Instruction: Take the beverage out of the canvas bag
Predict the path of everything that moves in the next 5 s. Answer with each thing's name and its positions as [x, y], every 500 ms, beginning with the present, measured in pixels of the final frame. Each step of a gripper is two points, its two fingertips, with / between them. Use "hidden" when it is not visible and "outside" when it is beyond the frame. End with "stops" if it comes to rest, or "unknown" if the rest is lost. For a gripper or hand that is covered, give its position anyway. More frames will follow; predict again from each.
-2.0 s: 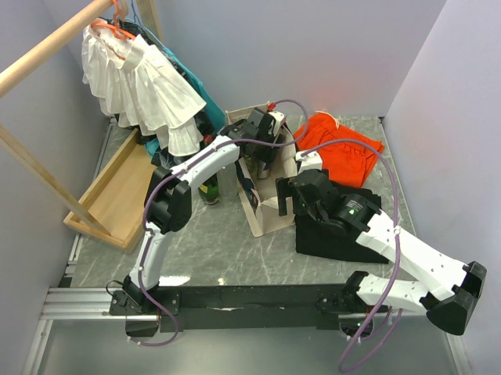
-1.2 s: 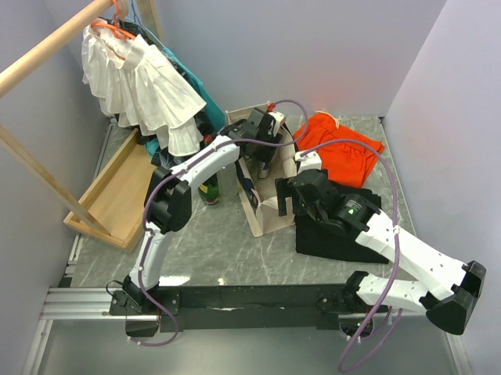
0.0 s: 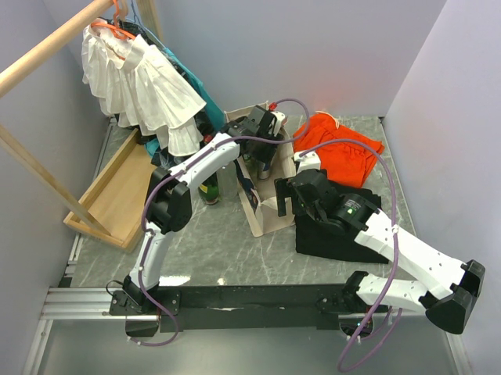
silver and blue drink can: [265, 167] [265, 168] [266, 165] [266, 160] [268, 153] [265, 147] [259, 142] [245, 141] [227, 152] [217, 177] [223, 186]
robot's left gripper: [257, 153]/[270, 160] [259, 153]/[271, 160] [260, 150]/[273, 157] [261, 143]/[273, 151] [261, 137]/[274, 145] [257, 130]/[271, 139] [247, 122]/[262, 131] [231, 123]/[247, 132] [210, 136]/[227, 145] [207, 160]/[223, 168] [213, 170]/[229, 178]
robot's right gripper: [279, 201]/[307, 194] [279, 201]/[307, 194] [279, 200]/[308, 194] [284, 197]/[313, 192] [287, 194]/[317, 191] [286, 195]/[316, 191] [285, 195]/[314, 192] [283, 196]/[312, 193] [282, 197]/[311, 193] stops

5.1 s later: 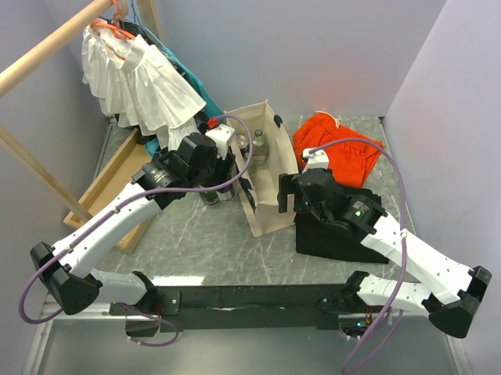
silver and blue drink can: [225, 187] [232, 189] [234, 194] [236, 198] [236, 199] [238, 201] [237, 201] [236, 199] stops
robot's left gripper: [214, 171]/[230, 178] [224, 173]/[239, 180] [227, 179]/[241, 185] [227, 182]/[242, 188] [228, 183]/[242, 189] [231, 186]/[245, 192] [231, 184]/[245, 190] [229, 184]/[243, 190] [228, 185]/[242, 190] [227, 185]/[241, 190] [223, 183]/[242, 190]

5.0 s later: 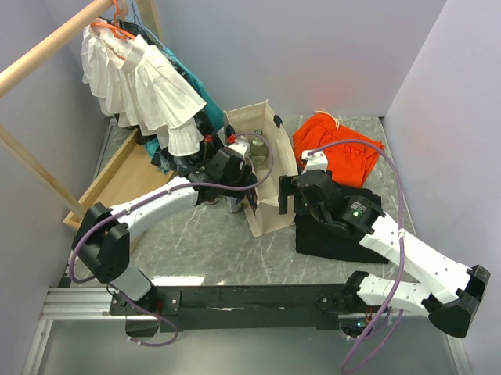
robot's left gripper: [223, 183]/[242, 189] [221, 179]/[244, 187] [222, 162]/[248, 170] [235, 135]/[262, 143] [250, 142]/[273, 152] [247, 142]/[270, 151] [239, 143]/[260, 150] [244, 146]/[263, 155] [239, 146]/[257, 156] [241, 150]/[257, 159] [242, 152]/[256, 159]
robot's right gripper: [279, 198]/[309, 194] [279, 198]/[308, 194] [277, 204]/[305, 199] [273, 206]/[301, 199] stops

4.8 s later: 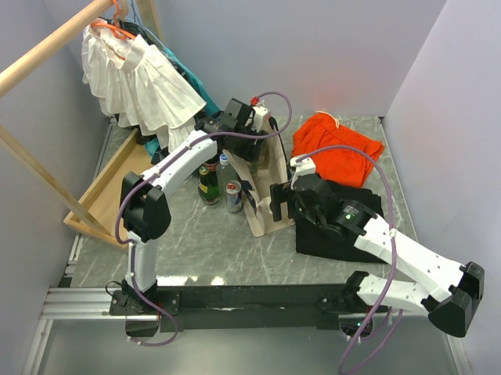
clear glass bottle: [250, 166] [250, 166] [250, 166] [250, 166] [250, 166] [250, 166] [251, 165] [252, 163] [252, 160] [255, 161] [259, 160]
robot's left gripper: [242, 151]/[257, 159] [243, 153]/[256, 160] [242, 153]/[256, 160] [242, 154]/[254, 161] [245, 156]/[251, 159] [245, 157]/[252, 160] [247, 155]/[253, 159] [249, 148]/[256, 151] [250, 146]/[256, 150] [253, 147]/[259, 150] [258, 144]/[264, 148]

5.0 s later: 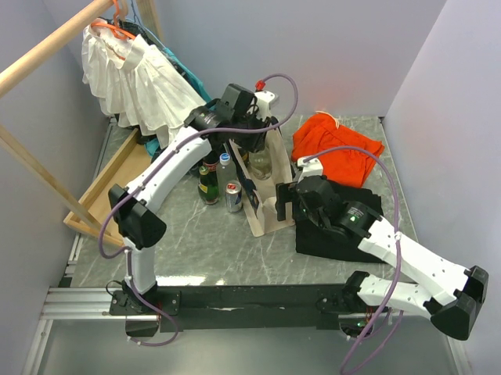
clear glass bottle: [259, 159] [258, 157] [255, 153] [251, 153] [248, 151] [242, 150] [231, 156] [222, 164] [215, 172] [209, 179] [207, 183]
robot's left gripper: [257, 144]/[264, 148] [256, 139]/[263, 144] [253, 135]/[259, 140] [247, 134]/[255, 139] [244, 132]/[251, 137] [238, 130]/[246, 136] [224, 132]/[233, 138] [213, 145]/[222, 150] [208, 152]/[217, 156] [204, 159]/[212, 163] [199, 163]/[207, 166]

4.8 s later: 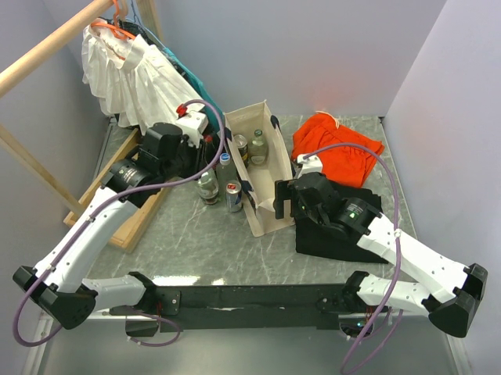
clear glass bottle: [206, 181] [208, 186] [210, 190] [212, 193] [214, 197] [214, 200] stops
robot's left gripper: [198, 161]/[206, 164] [201, 168]/[209, 171] [202, 175]/[210, 178] [205, 178]/[212, 180] [207, 179]/[214, 181] [207, 183]/[215, 185] stops

